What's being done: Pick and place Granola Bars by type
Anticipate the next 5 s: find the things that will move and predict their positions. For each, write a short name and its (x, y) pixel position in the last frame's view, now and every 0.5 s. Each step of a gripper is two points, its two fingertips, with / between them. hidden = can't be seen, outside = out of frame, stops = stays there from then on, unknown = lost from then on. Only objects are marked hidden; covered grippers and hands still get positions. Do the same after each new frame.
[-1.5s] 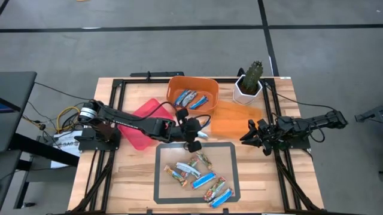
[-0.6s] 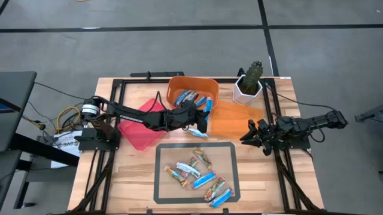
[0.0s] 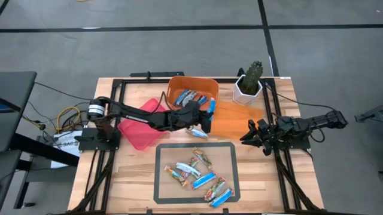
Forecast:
blue and yellow granola bar: (211, 109) (214, 112) (217, 114) (220, 117) stops
robot's left gripper: (212, 111)/(213, 112) (224, 112)/(225, 113) (223, 113)/(224, 114) (220, 110)/(225, 113) (221, 112)/(226, 115) (225, 123)/(228, 128) (216, 128)/(217, 135) (202, 134)/(200, 140) (198, 129)/(197, 135) stops

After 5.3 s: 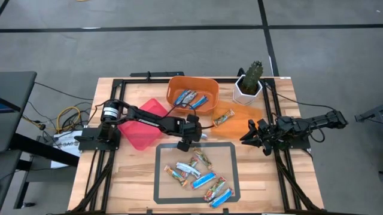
white and blue granola bar: (196, 133) (197, 133) (210, 128) (222, 121) (225, 117) (225, 114) (225, 111) (224, 113) (223, 115) stops
robot's left gripper: (196, 131)/(194, 136) (196, 134)/(196, 134) (209, 129)/(209, 130) (222, 121)/(223, 122) (222, 116)/(222, 116) (226, 112)/(226, 113) (225, 113)/(226, 113) (224, 112)/(225, 113) (223, 110)/(225, 113) (229, 117)/(231, 121) (223, 133)/(223, 138)

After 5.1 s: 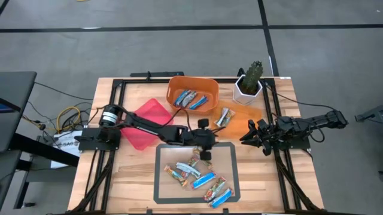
green multicoloured granola bar: (203, 158) (203, 158) (203, 158) (203, 158) (203, 158) (204, 159) (205, 158) (210, 155) (217, 146) (223, 131) (223, 119)
robot's left gripper: (218, 137)/(219, 142) (206, 151)/(206, 155) (206, 153)/(204, 158) (203, 151)/(198, 157) (204, 151)/(200, 156) (202, 153)/(199, 157) (202, 154)/(201, 155) (206, 152)/(205, 154) (216, 144)/(216, 145) (223, 130)/(223, 130) (223, 117)/(223, 118)

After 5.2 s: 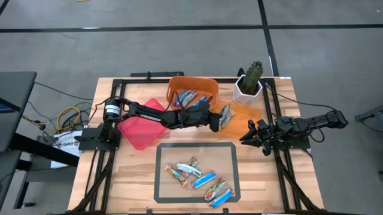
green multicoloured granola bar: (223, 115) (218, 113) (228, 126) (232, 129) stops
robot's left gripper: (222, 115)/(222, 115) (216, 113)/(216, 113) (217, 112)/(219, 113) (218, 116)/(220, 118) (221, 134)/(222, 139) (217, 153)/(217, 158) (210, 165)/(209, 170) (205, 177)/(205, 183) (202, 172)/(201, 182) (210, 175)/(209, 185) (208, 170)/(208, 179)

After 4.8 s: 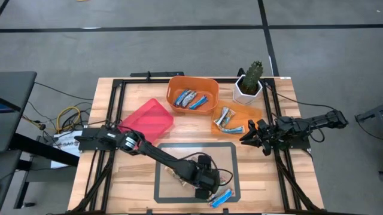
robot's left gripper: (210, 172)/(210, 182) (206, 173)/(208, 183) (205, 171)/(207, 180) (205, 172)/(206, 182) (206, 174)/(207, 184) (206, 175)/(207, 183) (207, 178)/(207, 181) (214, 179)/(214, 180) (217, 169)/(217, 170) (213, 160)/(214, 161) (205, 144)/(205, 145)

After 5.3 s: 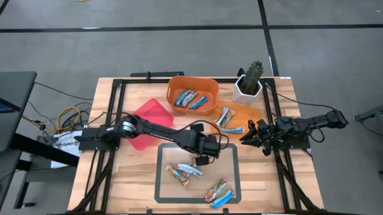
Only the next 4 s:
blue granola bar: hidden hidden (160, 129) (153, 121) (152, 118) (152, 116) (152, 117) (150, 118) hidden
robot's left gripper: (203, 142)/(203, 143) (187, 135)/(187, 136) (167, 124)/(168, 125) (157, 116)/(158, 116) (154, 114)/(155, 114) (154, 114)/(155, 114) (153, 113)/(156, 113) (153, 111)/(157, 111) (168, 119)/(170, 123)

